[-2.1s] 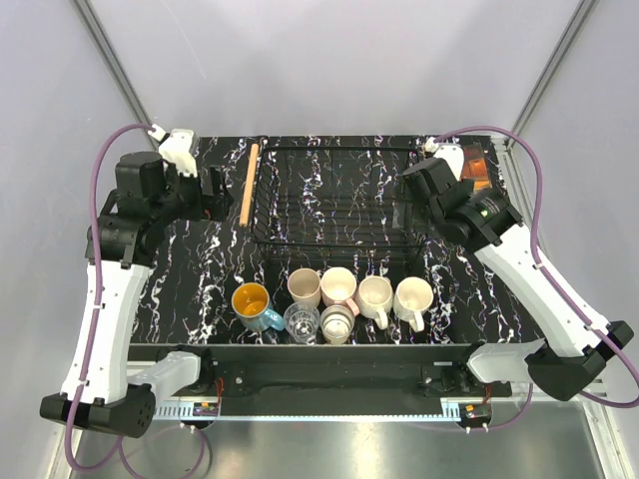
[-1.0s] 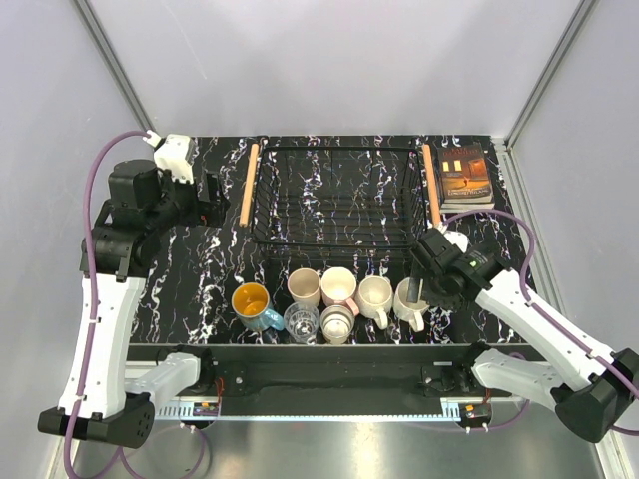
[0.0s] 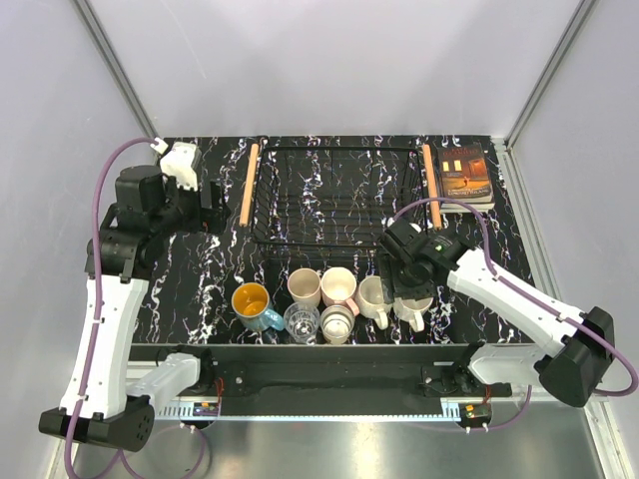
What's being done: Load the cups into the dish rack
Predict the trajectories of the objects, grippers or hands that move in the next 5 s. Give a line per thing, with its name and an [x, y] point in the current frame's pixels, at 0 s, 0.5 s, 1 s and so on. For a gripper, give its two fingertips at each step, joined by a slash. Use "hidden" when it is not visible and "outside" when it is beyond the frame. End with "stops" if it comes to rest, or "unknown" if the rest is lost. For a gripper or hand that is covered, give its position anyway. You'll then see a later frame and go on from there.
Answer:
white faceted mug: [412, 300] [414, 303] [413, 301] [399, 280] [385, 258] [364, 222] [347, 194] [330, 165] [321, 150] stops
robot's left gripper: [190, 204]/[229, 211] [190, 204]/[228, 211] [187, 204]/[226, 212] [186, 205]/[225, 215] [200, 198]/[237, 206] [236, 170]/[263, 174] [273, 180]/[288, 178] [302, 179]/[314, 174] [320, 176]/[331, 171] [326, 174]/[330, 172] [324, 186]/[325, 185]
robot's right gripper: [388, 300]/[414, 297] [391, 313]/[412, 311] [395, 317]/[410, 317] [401, 315]/[405, 315] [392, 296]/[397, 296] [338, 208]/[341, 207] [338, 141]/[340, 141] [318, 145]/[319, 146] [316, 145]/[317, 146] [314, 139]/[315, 140] [317, 157]/[317, 157]

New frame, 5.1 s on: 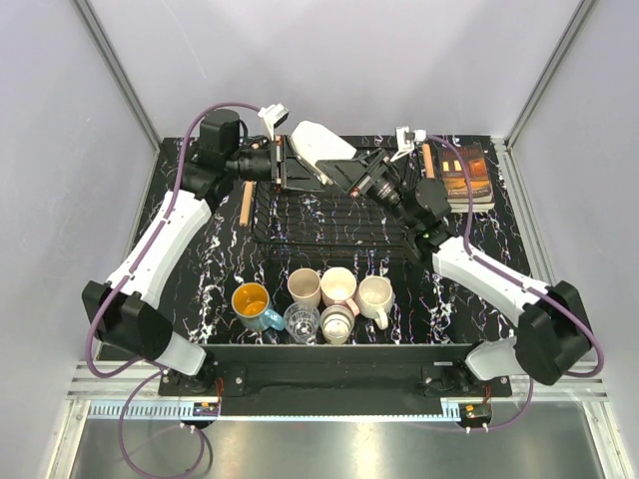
white faceted mug: [321, 149] [332, 156] [348, 167] [377, 183] [385, 189] [394, 189] stops
robot's left gripper: [323, 186]/[324, 185] [285, 167]/[288, 168] [335, 186]/[338, 188] [359, 201]/[362, 204] [367, 205]/[369, 208] [376, 204]/[378, 207] [366, 193]/[381, 213] [353, 159]/[377, 183] [286, 176]/[315, 194] [284, 188]/[312, 205] [275, 190]/[303, 206]
robot's right gripper: [317, 163]/[319, 164] [336, 218]/[344, 216] [395, 204]/[410, 201] [396, 215]/[419, 213] [400, 222]/[422, 221] [399, 227]/[420, 227] [399, 228]/[420, 228] [368, 237]/[387, 237] [341, 288]/[360, 281] [322, 296]/[338, 287] [326, 299]/[335, 292]

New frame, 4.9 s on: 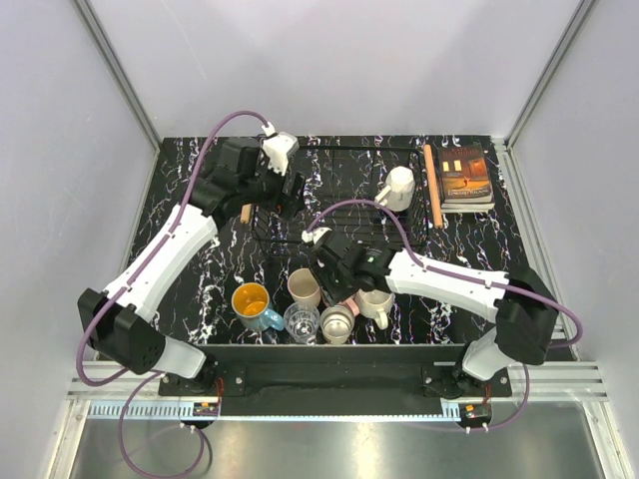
pink mug: [339, 289] [340, 290] [343, 292] [335, 243] [366, 182] [344, 163] [327, 153] [318, 152] [307, 148] [302, 144] [300, 141]
robot's left gripper: [275, 190]/[304, 206] [271, 188]/[301, 203] [274, 187]/[303, 202] [255, 140]/[285, 143] [279, 158]/[287, 142] [299, 167]/[304, 155] [304, 174]/[310, 162] [307, 179]/[314, 167] [311, 179]/[317, 170] [312, 173]/[314, 167] [311, 169]/[312, 167]
robot's right gripper: [326, 298]/[336, 292] [327, 292]/[327, 292] [334, 292]/[334, 292] [326, 239]/[327, 239] [367, 181]/[368, 181] [355, 154]/[356, 154] [329, 152]/[329, 152] [324, 146]/[324, 146] [315, 146]/[315, 146] [310, 139]/[310, 140] [308, 139]/[308, 139]

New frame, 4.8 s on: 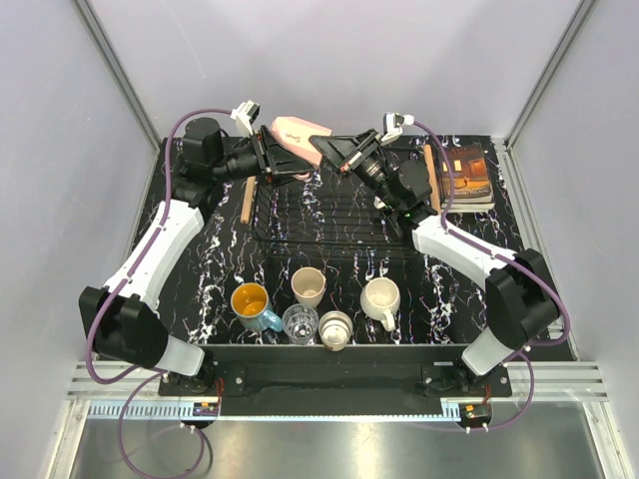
pink mug: [301, 142] [299, 141] [281, 131] [331, 142] [355, 176] [358, 182] [362, 186] stops
robot's left gripper: [311, 171]/[314, 166] [308, 169]/[309, 167] [290, 158]/[292, 156] [317, 166]/[320, 167] [340, 193]/[343, 195] [343, 193]/[345, 195] [347, 199]/[349, 201] [346, 198]/[360, 213] [338, 193]/[359, 212] [309, 168]/[336, 188] [275, 184]/[306, 198]
robot's right gripper: [309, 139]/[309, 139] [307, 141]/[307, 143] [331, 170]/[340, 177] [370, 201]/[389, 199] [383, 215]/[406, 214] [383, 223]/[407, 223] [383, 225]/[407, 225] [385, 227]/[410, 227] [384, 231]/[410, 231] [366, 247]/[390, 246] [332, 285]/[355, 274]

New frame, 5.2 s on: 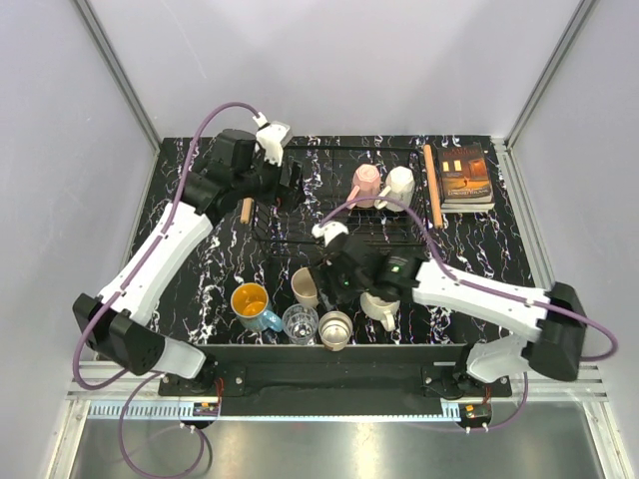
blue butterfly mug with yellow inside: [255, 306] [255, 306] [255, 306] [255, 306] [253, 307] [253, 306] [255, 295] [283, 246] [353, 176] [342, 159] [329, 154]
robot's left gripper: [273, 184]/[304, 197] [236, 182]/[268, 187] [213, 184]/[244, 181] [207, 185]/[237, 180] [203, 183]/[233, 178] [202, 180]/[232, 176] [201, 178]/[231, 174] [189, 141]/[218, 133] [264, 162]/[275, 154] [297, 178]/[307, 168] [320, 184]/[327, 173]
robot's right gripper: [319, 297]/[342, 283] [269, 305]/[288, 283] [239, 319]/[252, 294] [244, 329]/[252, 309] [243, 317]/[245, 314] [241, 323]/[245, 314] [246, 316]/[249, 312] [258, 251]/[261, 246] [340, 177]/[343, 176] [339, 142]/[340, 142] [326, 146]/[326, 147]

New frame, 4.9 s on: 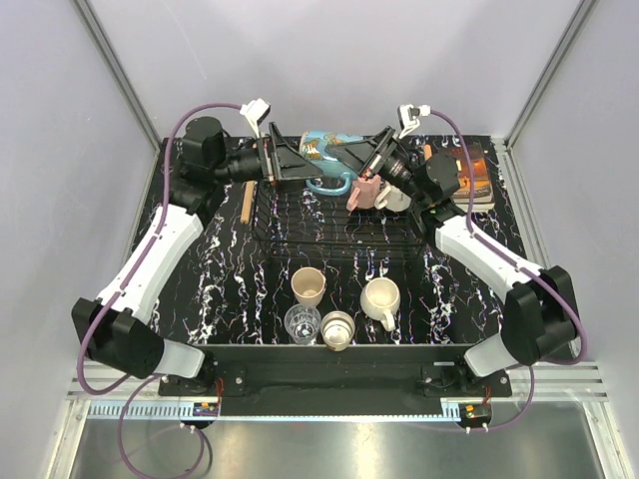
blue butterfly mug with yellow inside: [330, 157] [324, 145] [319, 133] [317, 134] [314, 132] [311, 131] [310, 134] [306, 131] [304, 127] [304, 131] [304, 133]
robot's left gripper: [316, 181]/[323, 171] [328, 185]/[334, 174] [325, 170]/[328, 161] [321, 165]/[322, 161] [318, 165]/[320, 157] [316, 166]/[318, 154] [316, 170]/[317, 159] [314, 166]/[313, 157] [313, 165]/[312, 157] [313, 170]/[313, 167] [313, 176]/[313, 173]
robot's right gripper: [327, 147]/[327, 147] [318, 139]/[318, 139] [310, 129]/[310, 128] [312, 133]/[311, 133] [305, 132]/[305, 132] [301, 131]/[300, 131] [298, 134]/[298, 134] [297, 131]/[297, 131] [295, 129]/[295, 128] [294, 133]/[293, 132] [294, 138]/[293, 137]

